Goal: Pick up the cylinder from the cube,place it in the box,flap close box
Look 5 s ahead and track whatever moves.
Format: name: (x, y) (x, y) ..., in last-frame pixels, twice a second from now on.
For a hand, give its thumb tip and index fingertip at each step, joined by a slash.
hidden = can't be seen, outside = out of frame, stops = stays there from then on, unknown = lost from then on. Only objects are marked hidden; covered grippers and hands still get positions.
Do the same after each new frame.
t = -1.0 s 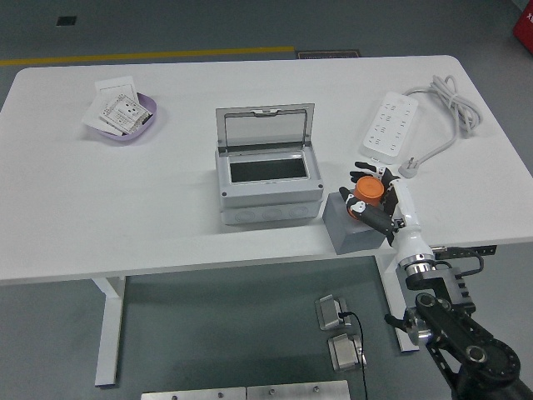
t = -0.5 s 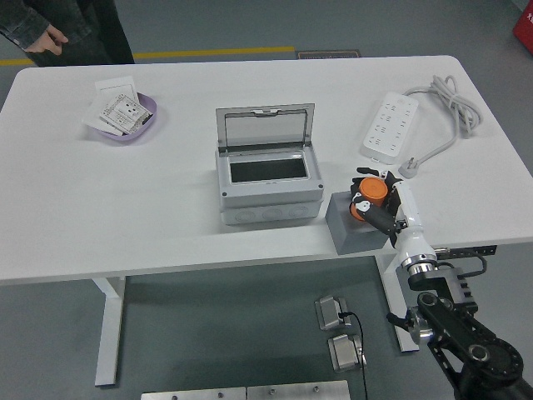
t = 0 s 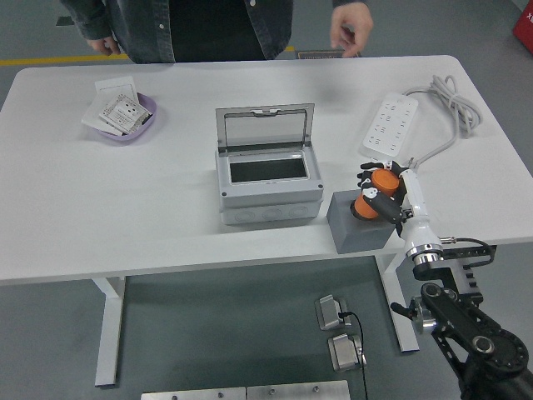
orange cylinder: (376, 193) (376, 155) (324, 132) (295, 137) (271, 160) (275, 164) (278, 173) (276, 173) (269, 174) stops
white and black robot hand: (364, 189)/(361, 166) (353, 145)/(350, 127) (303, 133)/(298, 119) (280, 144)/(273, 129) (250, 166)/(242, 153) (246, 163)/(239, 145) (234, 158)/(240, 133) (227, 141)/(234, 114) (231, 115)/(242, 85) (248, 100)/(259, 74) (247, 116)/(258, 92)
human hand on the left: (118, 53)/(109, 54) outside outside (182, 47)/(175, 52) (174, 49)/(167, 55) (147, 48)/(139, 50) (162, 70)/(152, 74) (245, 144)/(231, 166) (222, 161)/(202, 187) (153, 69)/(148, 80) (146, 38)/(144, 41)
human hand on the right: (334, 46)/(345, 56) (381, 189)/(396, 244) (393, 198)/(410, 236) (324, 102)/(333, 116) (249, 104)/(254, 117) (245, 121)/(252, 136) (242, 119)/(252, 141) (246, 115)/(252, 139) (247, 113)/(252, 142) stops

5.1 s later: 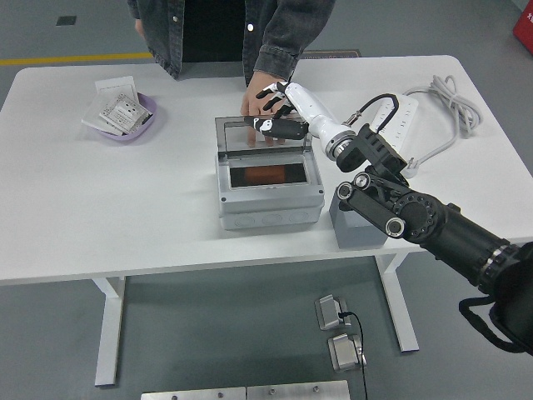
transparent hinged box lid: (264, 134) (264, 145) (267, 164) stops
white and black robot hand: (246, 120)/(257, 97) (239, 143)/(247, 118) (237, 158)/(244, 129) (263, 155)/(272, 128) (359, 124)/(369, 102) (462, 93)/(469, 80) (517, 86)/(521, 77) (528, 90)/(531, 81) (525, 94)/(531, 84) (521, 101)/(527, 93) (511, 112)/(516, 105)
human hand on the right: (243, 115)/(252, 146) (243, 114)/(252, 141) (243, 114)/(251, 144) (242, 118)/(253, 142) (173, 65)/(175, 82) outside outside outside outside outside outside

